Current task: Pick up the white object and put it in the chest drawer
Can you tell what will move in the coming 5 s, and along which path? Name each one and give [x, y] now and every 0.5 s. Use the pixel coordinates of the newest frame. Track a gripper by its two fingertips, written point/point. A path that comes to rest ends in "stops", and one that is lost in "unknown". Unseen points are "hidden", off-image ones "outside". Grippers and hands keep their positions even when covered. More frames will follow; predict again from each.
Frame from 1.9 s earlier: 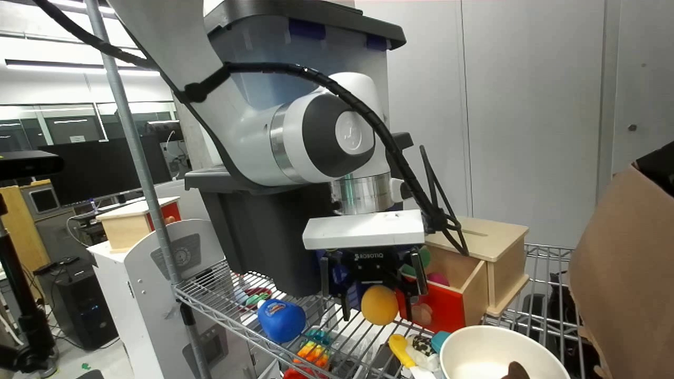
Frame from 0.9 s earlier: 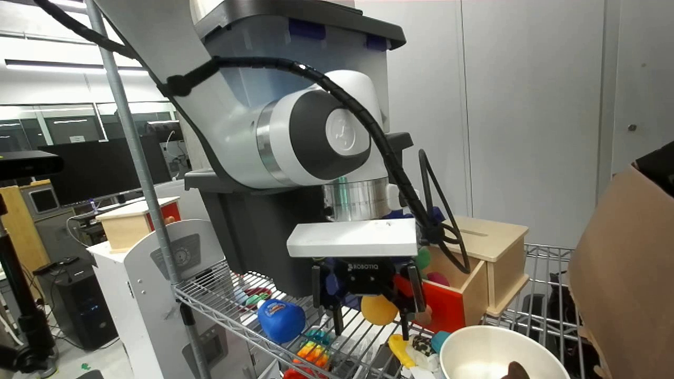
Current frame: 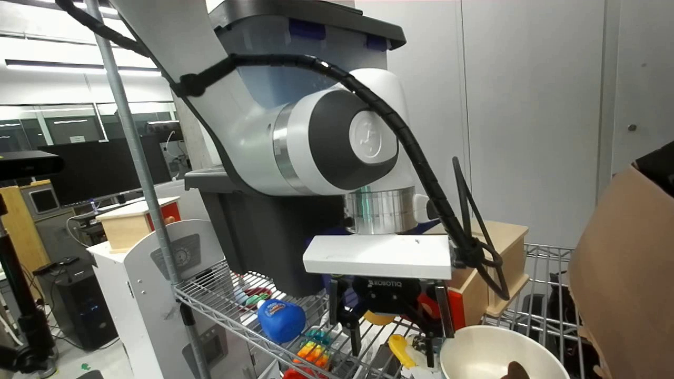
gripper: [429, 362]/[361, 353] [436, 373]/[367, 362] [442, 358]/[374, 350] [447, 347]/[379, 340] [452, 340]/[386, 334] [456, 335]/[390, 330] [457, 327]/[392, 324] [455, 323]/[393, 320] [452, 331]/[391, 328] [452, 335]/[391, 332] [444, 339]/[400, 337]

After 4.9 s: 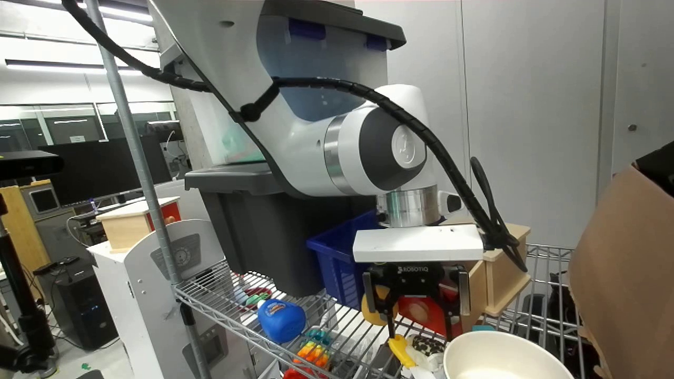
white plush toy: [428, 354] [424, 355] [423, 356] [423, 356] [423, 356] [421, 359] [415, 362] [408, 363] [406, 362] [409, 356] [419, 336]
yellow-handled toy knife: [410, 361] [405, 363] [404, 363] [404, 363] [404, 363] [401, 365] [392, 369] [383, 373] stops
gripper: [448, 337]/[396, 335] [431, 342]/[413, 341] [422, 342]/[422, 342] [434, 343]/[408, 342] [442, 348]/[383, 345] [439, 356]/[377, 351] [430, 360]/[385, 356] [412, 359]/[402, 358] [408, 360]/[405, 360] [409, 351]/[406, 351] [420, 333]/[417, 333]

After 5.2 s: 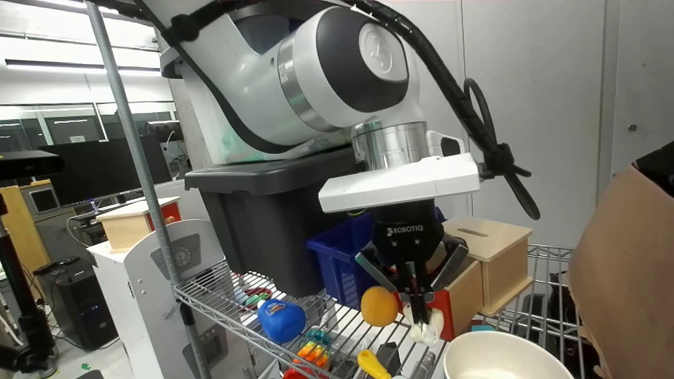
white plush toy: [424, 325] [435, 288] [453, 255] [466, 232] [463, 223] [462, 221] [459, 220] [452, 218] [450, 217] stops
gripper: [425, 321]/[422, 321] [436, 281]/[433, 282] [457, 252]/[454, 252] [469, 220]/[466, 221] [465, 214]/[462, 214] [465, 217]/[462, 218] [461, 216]/[458, 217] [452, 214]/[450, 215] stops

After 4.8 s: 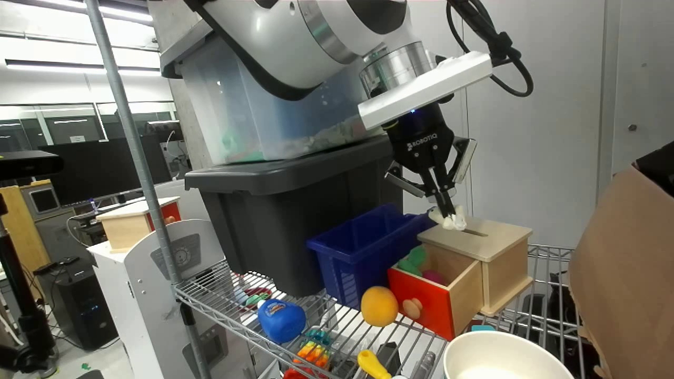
white plush toy: [450, 217] [442, 216] [443, 237] [445, 260] [447, 283] stops
gripper: [451, 214]/[449, 214] [444, 213]/[442, 214] [438, 223]/[435, 223] [442, 228]/[433, 231] [458, 221]/[418, 233] [463, 213]/[404, 228] [452, 200]/[388, 213] [426, 198]/[363, 212] [384, 196]/[329, 212] [383, 193]/[328, 210] [390, 193]/[331, 211]

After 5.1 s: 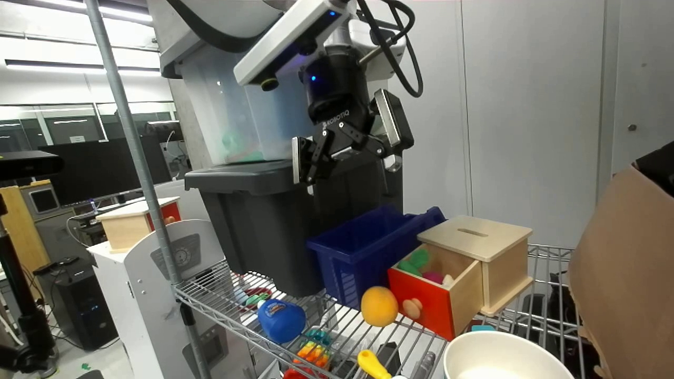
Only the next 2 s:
gripper: [391, 196]/[329, 214] [384, 233]/[313, 244] [354, 288]/[281, 281] [343, 231]/[278, 237] [331, 218]/[273, 219]

